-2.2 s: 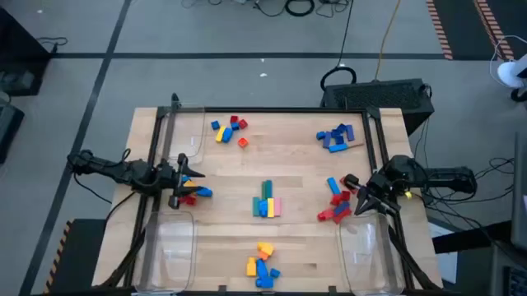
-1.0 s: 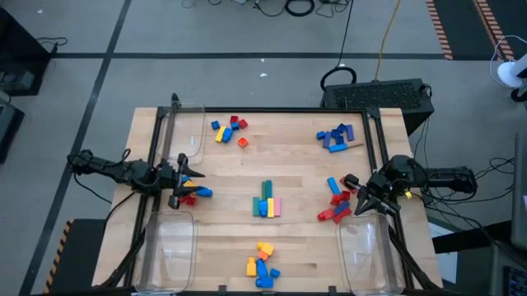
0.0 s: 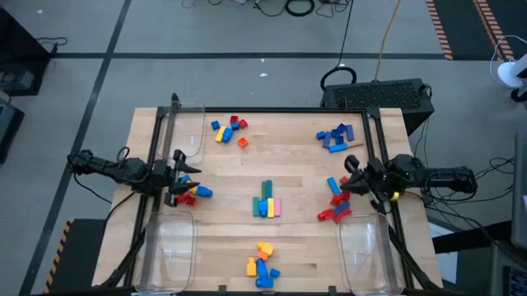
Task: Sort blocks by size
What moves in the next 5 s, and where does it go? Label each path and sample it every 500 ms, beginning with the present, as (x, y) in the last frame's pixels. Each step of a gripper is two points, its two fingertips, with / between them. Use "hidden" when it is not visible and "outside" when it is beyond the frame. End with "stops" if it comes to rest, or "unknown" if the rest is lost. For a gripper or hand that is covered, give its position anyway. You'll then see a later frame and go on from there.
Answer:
robot's left gripper: (202, 173)/(201, 184) (203, 162)/(204, 173) (206, 151)/(210, 160) (214, 165)/(215, 175) (211, 180)/(212, 190) (207, 188)/(208, 200) (202, 185)/(202, 201) (203, 189)/(203, 197) (213, 178)/(215, 185) (197, 154)/(201, 161) (181, 132)/(188, 136)
robot's right gripper: (339, 186)/(339, 186) (333, 162)/(333, 162) (324, 163)/(325, 158) (323, 157)/(326, 148) (321, 160)/(324, 152) (319, 160)/(323, 151) (318, 159)/(322, 150) (319, 155)/(323, 150) (318, 159)/(320, 154) (316, 167)/(318, 162) (313, 157)/(316, 151)

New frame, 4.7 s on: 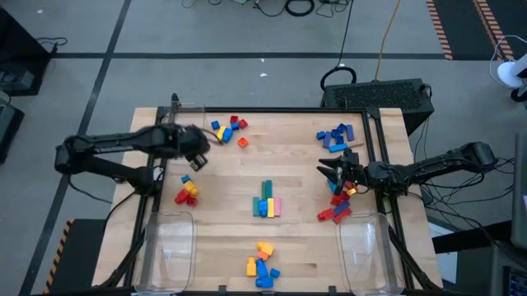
robot's left gripper: (190, 141)/(195, 147) (184, 132)/(191, 136) (185, 133)/(192, 137) (179, 127)/(189, 132) (201, 112)/(210, 117) (220, 116)/(229, 122) (226, 127)/(234, 133) (224, 130)/(233, 136) (226, 132)/(231, 136) (221, 129)/(226, 133) (209, 117)/(215, 122)
robot's right gripper: (317, 166)/(319, 160) (310, 153)/(313, 146) (301, 158)/(304, 152) (300, 159)/(303, 153) (300, 159)/(303, 153) (299, 158)/(302, 151) (299, 158)/(302, 151) (300, 153)/(303, 146) stops

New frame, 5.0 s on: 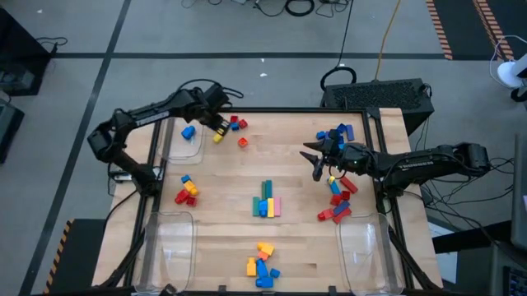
robot's left gripper: (209, 117)/(215, 122) (188, 121)/(195, 125) (182, 136)/(188, 139) (180, 137)/(190, 142) (185, 144)/(195, 149) (193, 162)/(200, 170) (191, 176)/(201, 182) (186, 184)/(198, 187) (185, 185)/(197, 187) (182, 187)/(194, 189) (200, 187)/(210, 191)

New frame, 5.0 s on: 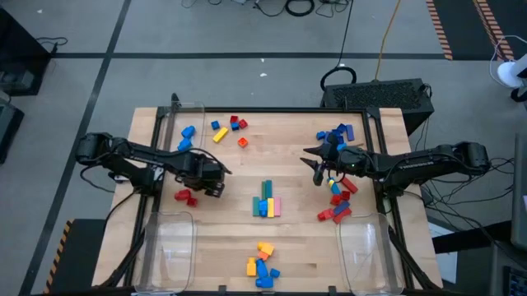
robot's left gripper: (200, 187)/(210, 191) (205, 177)/(211, 187) (200, 170)/(200, 182) (199, 172)/(195, 183) (197, 175)/(196, 181) (201, 169)/(202, 176) (185, 145)/(189, 151) (183, 135)/(189, 140) (179, 134)/(190, 142) (180, 137)/(189, 147) (185, 150)/(193, 161)

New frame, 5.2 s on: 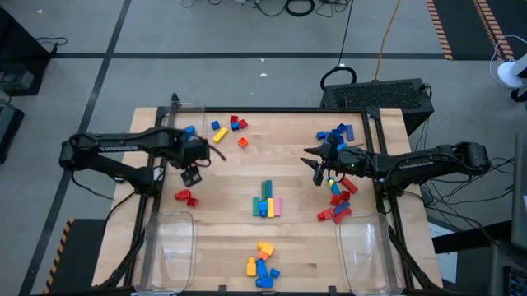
red toy brick: (182, 195) (182, 195) (182, 195) (182, 195) (182, 195) (182, 193) (183, 191) (173, 196) stops
small red cube: (192, 202) (192, 202) (192, 202) (192, 202) (192, 202) (194, 203) (198, 204) (216, 208) stops
robot's left gripper: (187, 160)/(192, 172) (181, 179)/(185, 192) (179, 185)/(183, 197) (181, 186)/(185, 198) (186, 177)/(190, 189) (182, 182)/(187, 193) (189, 181)/(194, 192) (199, 172)/(205, 183) (171, 181)/(179, 191) (166, 187)/(179, 192) (159, 192)/(170, 193)

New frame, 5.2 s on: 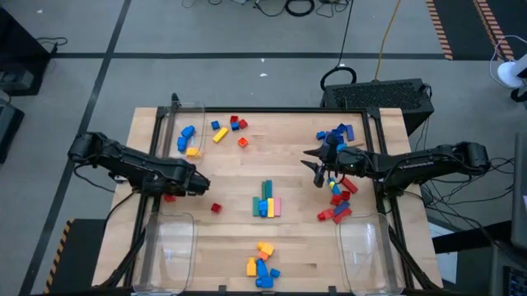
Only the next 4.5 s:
red toy brick: (170, 196) (170, 196) hidden hidden hidden hidden hidden hidden (194, 143) (194, 143)
robot's left gripper: (161, 192)/(172, 193) (162, 194)/(173, 194) (190, 191)/(201, 192) (192, 188)/(202, 189) (197, 189)/(203, 191) (200, 176)/(207, 178) (194, 143)/(201, 146) (185, 131)/(192, 133) (184, 130)/(195, 134) (202, 125)/(211, 133)

